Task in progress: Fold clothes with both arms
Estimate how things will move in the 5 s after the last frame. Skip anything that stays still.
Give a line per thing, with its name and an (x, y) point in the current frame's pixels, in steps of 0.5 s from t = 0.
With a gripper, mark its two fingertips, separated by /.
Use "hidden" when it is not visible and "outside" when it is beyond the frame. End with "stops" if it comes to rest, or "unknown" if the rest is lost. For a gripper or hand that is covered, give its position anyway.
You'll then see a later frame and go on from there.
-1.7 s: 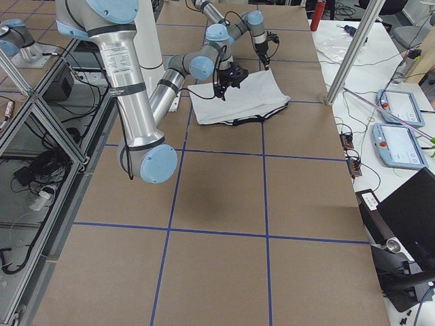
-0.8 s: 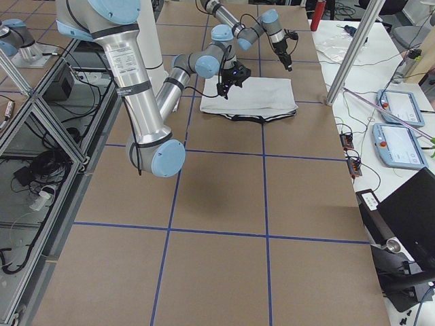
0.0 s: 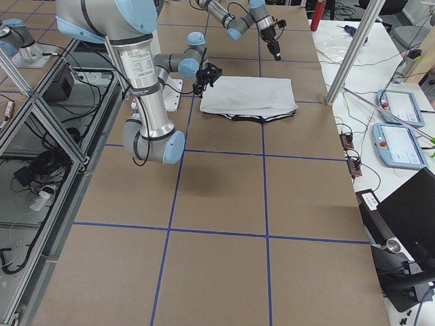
robot's left gripper: (277, 60)/(280, 60) (275, 55)/(280, 55) (274, 53)/(279, 54) (275, 53)/(279, 54) (274, 52)/(278, 53) (271, 50)/(276, 51) (270, 50)/(274, 50) (250, 60)/(257, 61) (221, 69)/(227, 73) (206, 75)/(211, 81) (204, 79)/(207, 82)
robot's right gripper: (211, 88)/(202, 98) (211, 93)/(201, 103) (212, 97)/(202, 107) (211, 101)/(201, 110) (210, 104)/(201, 111) (208, 107)/(205, 110) (212, 103)/(210, 105) stops

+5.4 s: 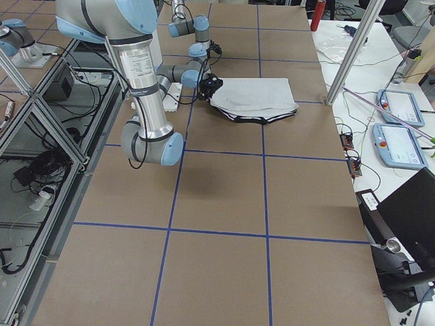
grey shirt with black trim: (253, 100) (246, 100) (240, 100) (241, 100) (244, 100) stops
robot's left gripper: (205, 79)/(206, 79) (198, 67)/(198, 67) (204, 57)/(204, 57) (234, 59)/(234, 59) (247, 66)/(248, 66) (263, 66)/(264, 66) (276, 54)/(279, 57) (280, 34)/(279, 39) (281, 9)/(278, 13) outside outside
robot's right gripper: (211, 101)/(209, 103) (199, 97)/(197, 98) (203, 87)/(202, 89) (232, 89)/(230, 90) (245, 96)/(243, 97) (265, 98)/(260, 103) (286, 111)/(279, 122) (290, 136)/(288, 150) (293, 167)/(294, 186) (280, 189)/(283, 211) (268, 185)/(271, 207)

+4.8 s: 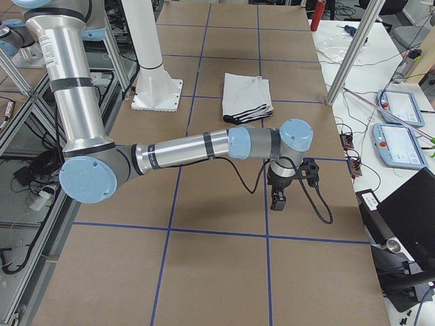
robot's right gripper: (270, 185)/(273, 208) (266, 184)/(269, 207) (261, 184)/(263, 207) (258, 184)/(260, 206) (257, 183)/(260, 205) (256, 182)/(259, 204) (256, 181)/(259, 202) (256, 180)/(260, 201) (258, 177)/(259, 198) stops

